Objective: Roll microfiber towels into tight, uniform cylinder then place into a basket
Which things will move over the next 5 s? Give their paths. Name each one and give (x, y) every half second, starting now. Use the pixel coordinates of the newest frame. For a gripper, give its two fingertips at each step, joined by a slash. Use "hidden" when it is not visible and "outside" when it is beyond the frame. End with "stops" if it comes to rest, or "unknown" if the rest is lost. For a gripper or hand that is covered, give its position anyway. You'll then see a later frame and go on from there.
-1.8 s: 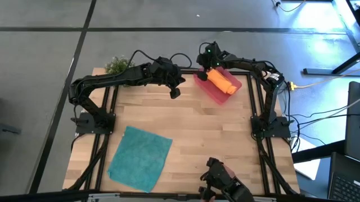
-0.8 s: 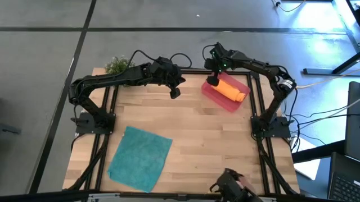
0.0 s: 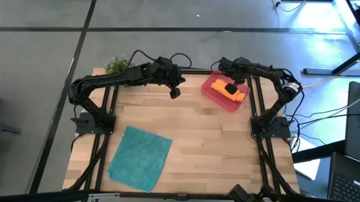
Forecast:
rolled orange towel: (228, 90) (229, 89) (230, 87) (230, 86) (230, 86) (230, 86) (230, 85) stops
robot's right gripper: (237, 88)/(246, 78) (237, 83)/(246, 73) (233, 77)/(242, 68) (228, 69)/(237, 58) (227, 78)/(235, 68) (229, 74)/(238, 65) (228, 70)/(236, 60) (223, 61)/(233, 51) (206, 72)/(213, 62) (197, 84)/(197, 75) (190, 95)/(192, 85)

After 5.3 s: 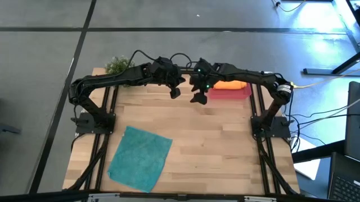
robot's left gripper: (185, 80)/(185, 80) (168, 89)/(169, 90) (142, 105)/(143, 105) (138, 112)/(139, 113) (138, 115)/(139, 115) (129, 114)/(133, 116) (120, 122)/(124, 124) (127, 128)/(130, 130) stops
robot's right gripper: (191, 102)/(192, 91) (194, 102)/(195, 90) (194, 108)/(192, 95) (194, 111)/(191, 98) (194, 111)/(191, 99) (189, 117)/(185, 103) (179, 129)/(178, 118) stops

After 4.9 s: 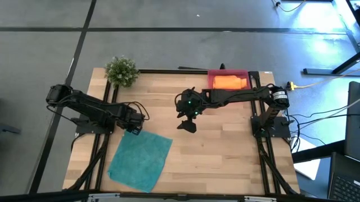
teal microfiber towel: (139, 159) (140, 159) (145, 158) (149, 150) (153, 143) (154, 138) (153, 135) (153, 134) (152, 132) stops
robot's left gripper: (127, 127)/(131, 129) (128, 128)/(129, 128) (140, 125)/(140, 125) (149, 119)/(149, 119) (152, 116)/(152, 116) (154, 112)/(154, 112) (152, 109)/(152, 109) (150, 107)/(150, 107) (145, 107)/(145, 107) stops
robot's right gripper: (178, 129)/(178, 118) (178, 129)/(178, 118) (173, 124)/(174, 113) (169, 124)/(169, 112) (162, 124)/(163, 114) (165, 129)/(167, 119) (177, 137)/(178, 128) (179, 139)/(180, 130) (181, 137)/(182, 133) (182, 131)/(182, 131) (184, 116)/(184, 116)

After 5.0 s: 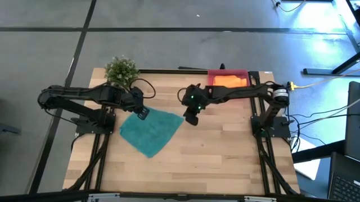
teal microfiber towel: (151, 130) (151, 130) (151, 130) (151, 130) (151, 130) (156, 111) (162, 92) (166, 91) (168, 113) (169, 121) (169, 120)
robot's left gripper: (143, 107)/(143, 107) (143, 106)/(143, 106) (143, 106)/(143, 106) (143, 107)/(143, 107) (143, 107)/(143, 107) (144, 104)/(144, 104) (144, 82)/(144, 82) (147, 91)/(147, 91) (143, 125)/(143, 125) (145, 134)/(145, 134) (145, 126)/(145, 126)
robot's right gripper: (184, 116)/(184, 116) (177, 115)/(177, 112) (171, 117)/(171, 113) (173, 122)/(173, 118) (181, 127)/(181, 125) (180, 116)/(180, 116) (185, 87)/(185, 87) (191, 90)/(191, 90) (199, 122)/(199, 122) (196, 127)/(196, 127) (191, 114)/(191, 114)

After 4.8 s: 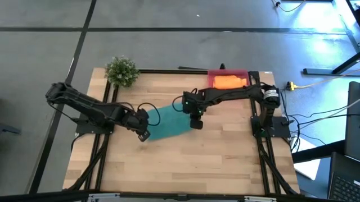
robot's left gripper: (145, 128)/(145, 128) (145, 122)/(145, 122) (145, 118)/(145, 118) (145, 115)/(145, 115) (147, 111)/(149, 113) (150, 116)/(152, 118) (153, 127)/(154, 129) (158, 121)/(160, 123) (152, 124)/(154, 125) (152, 129)/(154, 131) (159, 136)/(160, 138)
robot's right gripper: (192, 119)/(192, 119) (190, 109)/(190, 109) (188, 105)/(188, 105) (188, 104)/(188, 103) (186, 106)/(187, 101) (189, 122)/(190, 117) (189, 111)/(190, 107) (188, 112)/(189, 107) (192, 119)/(192, 115) (190, 113)/(191, 108) (186, 108)/(188, 103)

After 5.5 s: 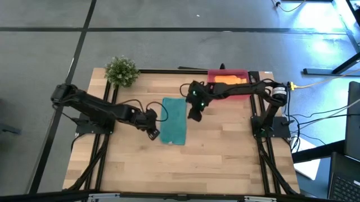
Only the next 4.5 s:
teal microfiber towel: (173, 121) (173, 121) (173, 121) (173, 121) (173, 121) (173, 121) (173, 121) (173, 120) (174, 115) (174, 111)
robot's right gripper: (188, 118)/(189, 114) (189, 132)/(190, 128) (189, 136)/(190, 133) (188, 132)/(191, 129) (187, 136)/(191, 134) (183, 142)/(187, 140) (181, 141)/(186, 139) (180, 141)/(180, 141) (177, 130)/(177, 130) (177, 115)/(177, 115)

